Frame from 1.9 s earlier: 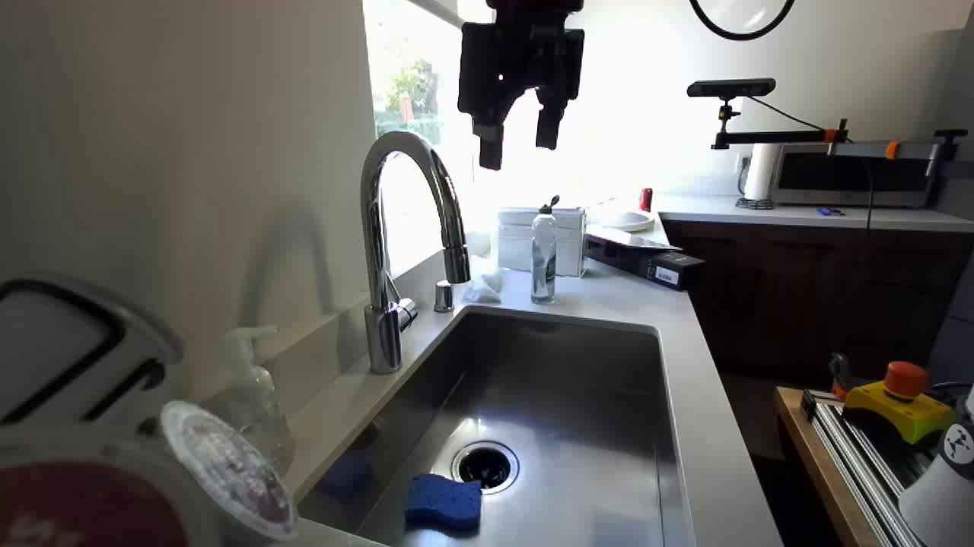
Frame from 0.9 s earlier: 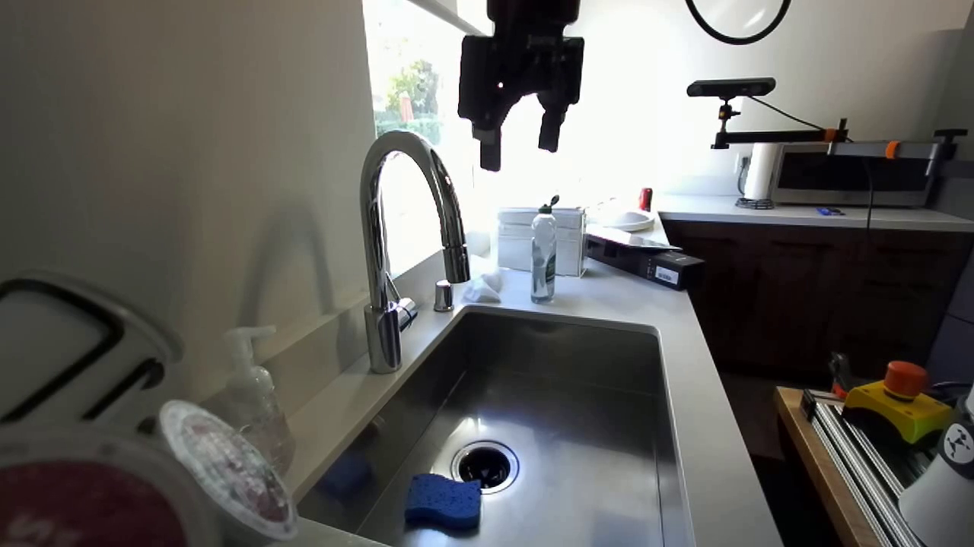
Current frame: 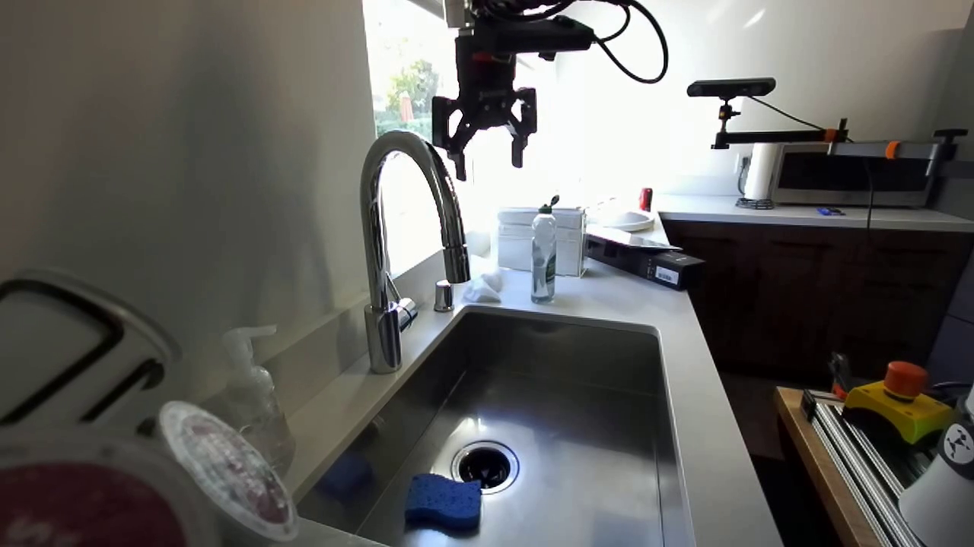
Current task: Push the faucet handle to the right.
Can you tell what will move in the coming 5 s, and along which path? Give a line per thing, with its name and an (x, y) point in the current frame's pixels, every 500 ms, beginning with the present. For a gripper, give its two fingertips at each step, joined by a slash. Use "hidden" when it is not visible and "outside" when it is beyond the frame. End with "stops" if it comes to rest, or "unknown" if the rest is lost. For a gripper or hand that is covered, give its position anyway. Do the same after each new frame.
gripper: (515, 168)/(465, 181) (494, 180)/(454, 189) (488, 178)/(452, 189) (468, 184)/(442, 200) (447, 214)/(430, 228) (441, 235)/(424, 248) (440, 234)/(422, 247) (432, 243)/(415, 257) (419, 254)/(401, 268) (410, 262)/(390, 275) (402, 272)/(389, 281)

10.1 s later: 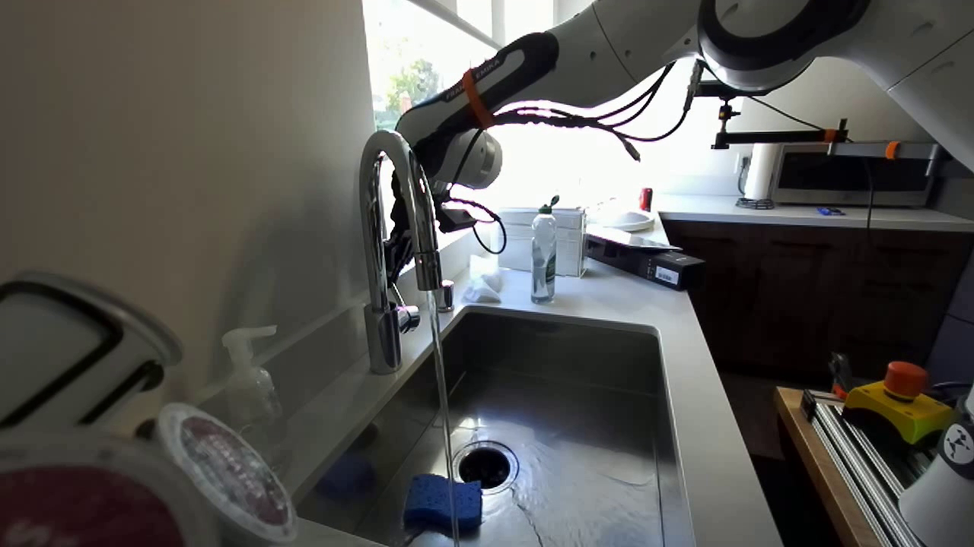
gripper: (390, 284)/(387, 286) (390, 284)/(386, 286) (390, 284)/(386, 286) (389, 285)/(386, 286) (389, 285)/(386, 287) (394, 295)/(383, 303) (405, 303)/(386, 318) (404, 295)/(384, 310) (406, 272)/(386, 284) (409, 253)/(389, 264) (426, 243)/(408, 253)

